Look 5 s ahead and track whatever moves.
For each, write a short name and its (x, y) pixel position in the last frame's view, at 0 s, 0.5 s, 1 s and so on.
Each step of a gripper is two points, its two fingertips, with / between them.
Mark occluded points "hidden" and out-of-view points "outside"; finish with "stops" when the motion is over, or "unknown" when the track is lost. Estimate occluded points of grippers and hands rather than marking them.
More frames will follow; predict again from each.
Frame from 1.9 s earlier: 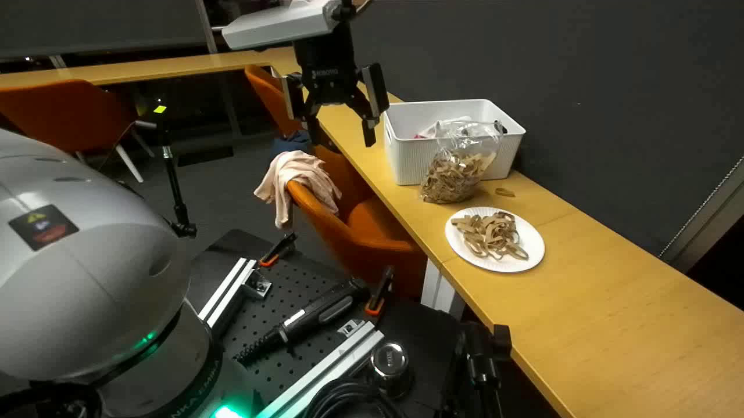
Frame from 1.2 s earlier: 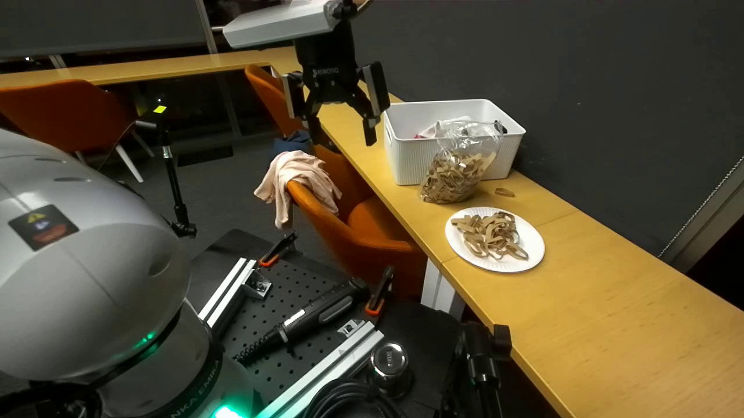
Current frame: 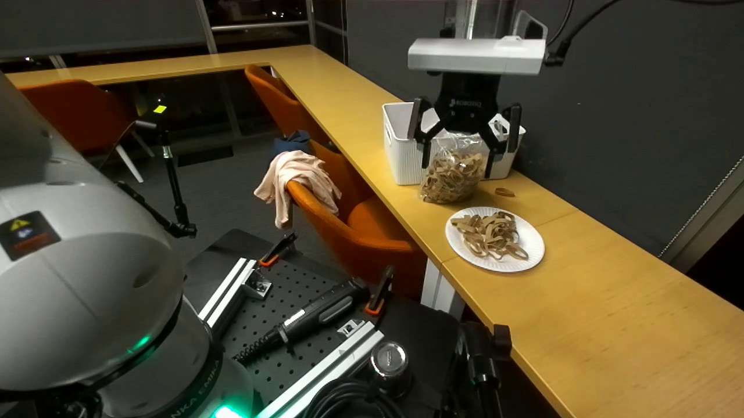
gripper: (487, 176)/(430, 168) (488, 193)/(435, 185) (520, 200)/(464, 192) (564, 225)/(506, 212) (560, 233)/(510, 223) (544, 230)/(501, 223) (530, 229)/(490, 226) (536, 234)/(495, 231) (524, 231)/(486, 230) (506, 227)/(470, 226) (498, 233)/(473, 233)

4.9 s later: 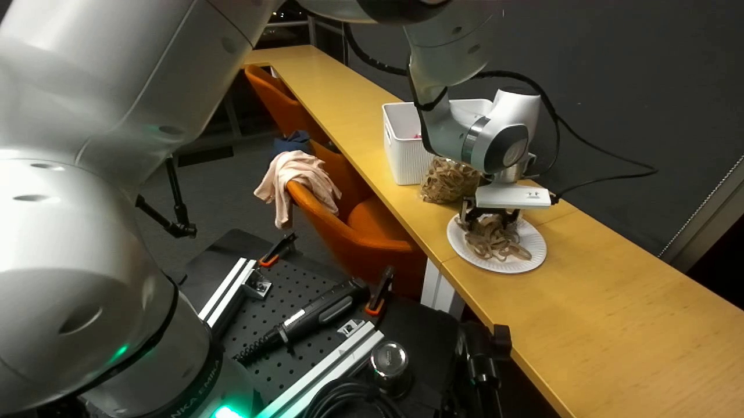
large bunch of tan rubber bands: (487, 231) (495, 230) (496, 224) (501, 196) (505, 161) (503, 135) (503, 122) (499, 115) (485, 129) (473, 135) (464, 144)
gripper: (501, 233)/(470, 232) (491, 232)/(480, 232) (489, 222)/(486, 222) (491, 195)/(487, 195) (512, 159)/(507, 158) (507, 132)/(503, 132) (506, 119)/(501, 120) (502, 115)/(498, 117) (485, 128)/(482, 130) (471, 133)/(467, 134) (472, 129)/(461, 133)

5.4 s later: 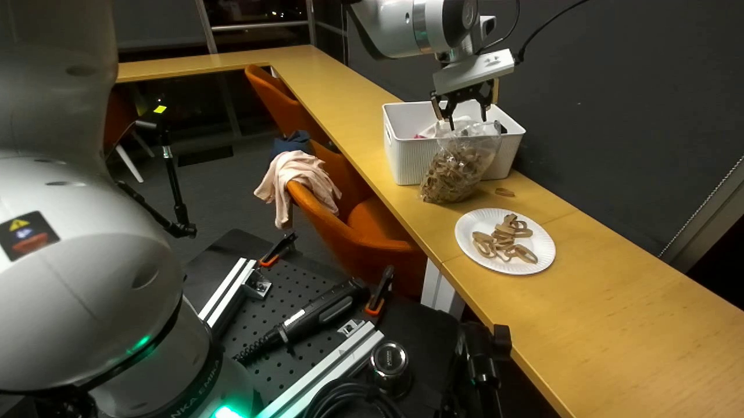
small bunch of tan rubber bands: (509, 244) (509, 244) (509, 244) (509, 244) (509, 244) (509, 244) (507, 243) (503, 241) (507, 223) (529, 174) (516, 133)
gripper: (482, 120)/(454, 128) (510, 134)/(466, 140) (543, 207)/(493, 199) (546, 234)/(501, 225) (523, 246)/(483, 238) (523, 246)/(484, 239) (512, 245)/(489, 241) (500, 241)/(497, 240) (505, 223)/(502, 222) (530, 173)/(527, 173) (532, 113)/(529, 114)

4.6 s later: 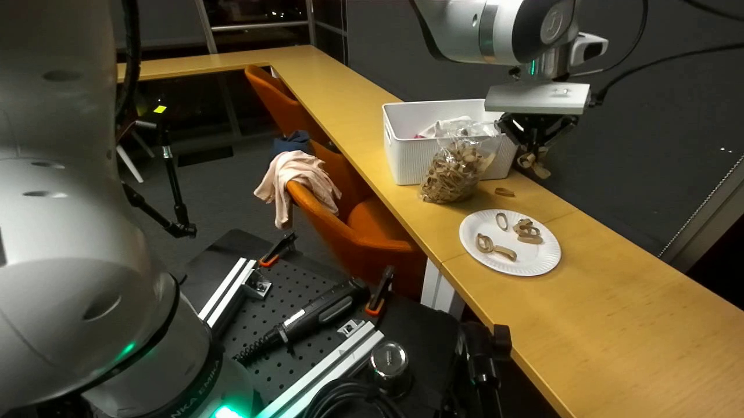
small bunch of tan rubber bands: (534, 164) (512, 126) (490, 121) (479, 137) (475, 138) (470, 139) (467, 147) stops
gripper: (535, 161)/(531, 160) (525, 107)/(521, 107) (487, 119)/(483, 119) (479, 138)/(476, 138) (478, 132)/(475, 132) (481, 130)/(469, 131) (491, 126)/(458, 129) (520, 143)/(476, 142) (551, 200)/(505, 184) (543, 228)/(504, 205) (547, 231)/(512, 210)

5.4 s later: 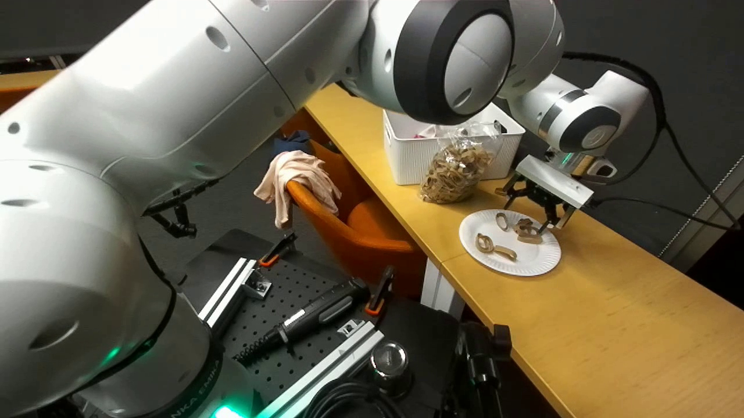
small bunch of tan rubber bands: (528, 231) (528, 231) (524, 231) (516, 227) (517, 226) (526, 208) (531, 172) (517, 151) (501, 133) (491, 123) (485, 124)
gripper: (538, 232)/(507, 211) (535, 235)/(504, 214) (531, 242)/(501, 221) (519, 235)/(505, 226) (515, 230)/(514, 229) (531, 216)/(530, 215) (532, 176)/(530, 175) (507, 130)/(505, 130) (494, 115)/(493, 115) (494, 126)/(493, 126) (488, 124)/(486, 124)

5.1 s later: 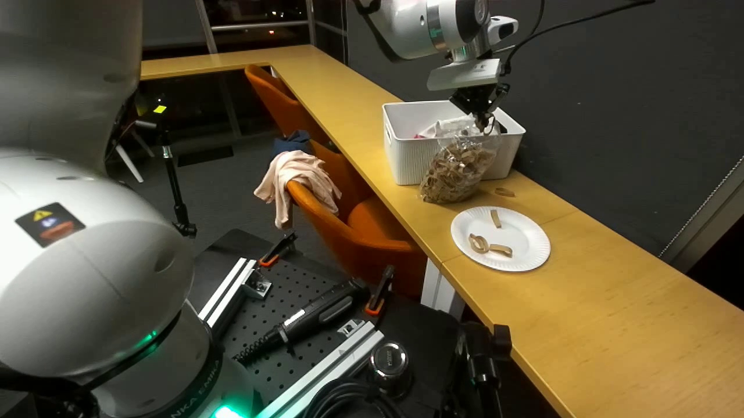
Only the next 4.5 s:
small bunch of tan rubber bands: (485, 124) (471, 129) (472, 138) (470, 146) (470, 146) (470, 146) hidden hidden hidden hidden
gripper: (485, 125)/(484, 125) (475, 131)/(474, 131) (482, 129)/(470, 130) (499, 120)/(467, 123) (528, 163)/(484, 156) (538, 211)/(493, 197) (501, 235)/(463, 222) (506, 241)/(469, 229) (506, 250)/(470, 237) (500, 251)/(474, 240)

